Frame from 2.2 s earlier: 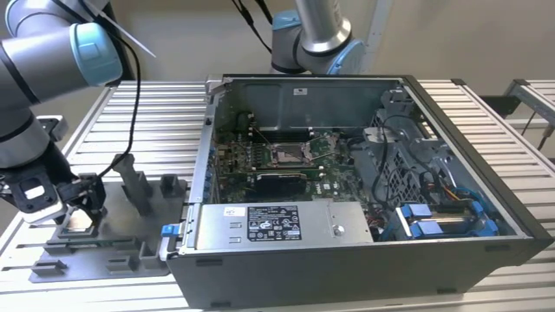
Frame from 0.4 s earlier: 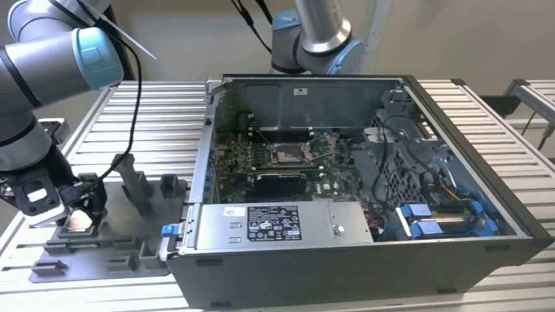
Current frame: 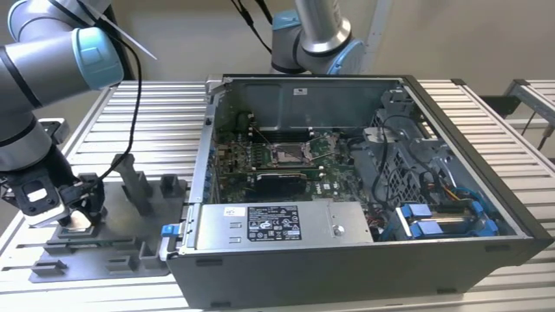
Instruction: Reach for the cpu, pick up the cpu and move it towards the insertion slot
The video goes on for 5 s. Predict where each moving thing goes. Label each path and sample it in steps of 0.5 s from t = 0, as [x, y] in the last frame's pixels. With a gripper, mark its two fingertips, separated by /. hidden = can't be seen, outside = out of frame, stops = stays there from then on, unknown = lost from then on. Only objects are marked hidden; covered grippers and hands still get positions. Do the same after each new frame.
square silver CPU: [79, 222] [79, 222] [79, 222] [79, 222] [75, 217] [71, 212] [65, 205] [58, 196] [52, 188] [47, 181] [41, 175]
black two-finger gripper: [65, 223]/[95, 221] [65, 223]/[95, 221] [65, 223]/[95, 221] [65, 223]/[95, 221] [61, 218]/[91, 216] [56, 213]/[87, 211] [51, 206]/[82, 204] [44, 198]/[76, 196] [38, 190]/[71, 187] [32, 182]/[65, 180] [25, 176]/[60, 174]

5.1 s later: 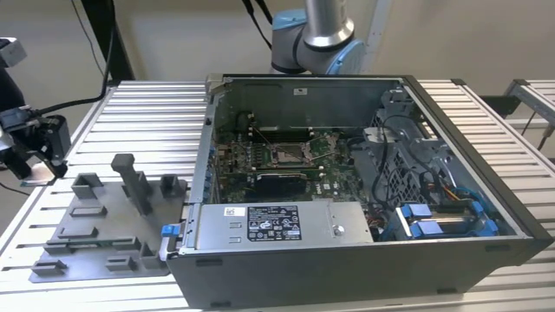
square silver CPU: [40, 174] [36, 169] [33, 166] [33, 165] [31, 163] [26, 159] [20, 151] [14, 143] [10, 137] stops
black two-finger gripper: [24, 175]/[59, 172] [19, 170]/[56, 168] [16, 167]/[53, 165] [16, 166]/[53, 164] [14, 164]/[51, 162] [10, 159]/[48, 157] [3, 151]/[41, 149] [0, 144]/[36, 142] [0, 138]/[31, 135] stops

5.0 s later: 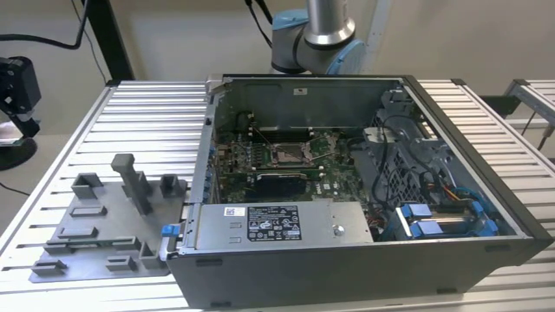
square silver CPU: [7, 133] [8, 133] [12, 133] [22, 133] [32, 133] [43, 133] [53, 132] [63, 132] [72, 132] [79, 132] [87, 132]
black two-finger gripper: [0, 134]/[29, 132] [0, 134]/[30, 132] [1, 134]/[35, 132] [4, 133]/[44, 132] [15, 133]/[55, 131] [26, 133]/[66, 131] [36, 133]/[75, 131] [46, 133]/[84, 131] [55, 133]/[93, 130] [63, 133]/[100, 130] [70, 132]/[107, 130]

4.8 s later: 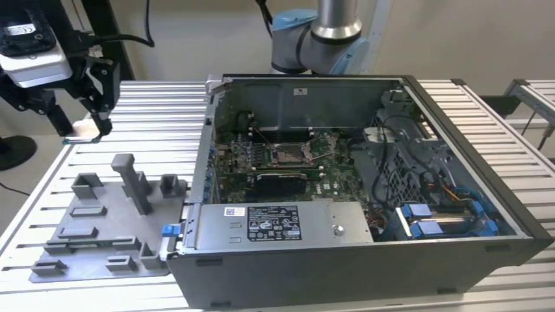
square silver CPU: [83, 132] [92, 131] [101, 131] [110, 131] [119, 131] [129, 130] [138, 130] [147, 129] [157, 129] [166, 128] [173, 128]
black two-finger gripper: [67, 133]/[104, 130] [75, 132]/[112, 130] [84, 132]/[121, 130] [93, 132]/[130, 130] [102, 132]/[139, 130] [111, 131]/[148, 130] [120, 131]/[157, 129] [130, 131]/[166, 129] [139, 131]/[176, 129] [149, 130]/[186, 129] [156, 130]/[193, 129]

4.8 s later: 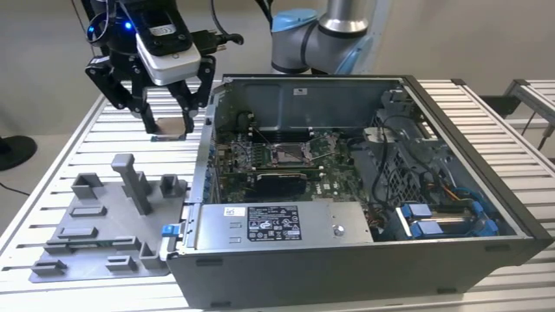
square silver CPU: [170, 128] [178, 128] [186, 128] [191, 127] [191, 127] [191, 127] [194, 127] [203, 127] [212, 127] [233, 126] [249, 126]
black two-finger gripper: [153, 130]/[189, 129] [161, 130]/[197, 128] [168, 130]/[205, 128] [173, 130]/[210, 128] [173, 130]/[210, 128] [173, 130]/[210, 128] [177, 130]/[213, 128] [186, 130]/[222, 128] [194, 129]/[231, 128] [215, 129]/[251, 128] [231, 128]/[267, 127]

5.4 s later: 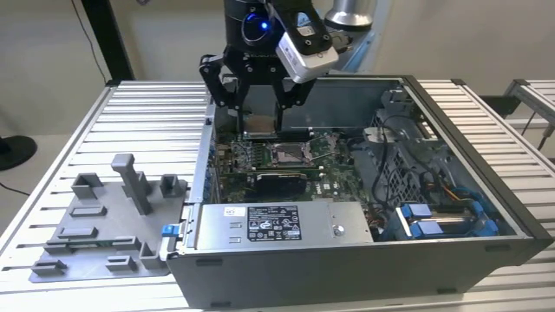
square silver CPU: [260, 126] [273, 125] [286, 125] [298, 125] [308, 124] [318, 124] [328, 123] [336, 123] stops
black two-finger gripper: [241, 128]/[278, 127] [255, 128]/[291, 127] [268, 127]/[304, 127] [280, 127]/[316, 127] [289, 127]/[325, 127] [300, 127]/[335, 126] [310, 127]/[345, 126] [318, 126]/[353, 126] stops

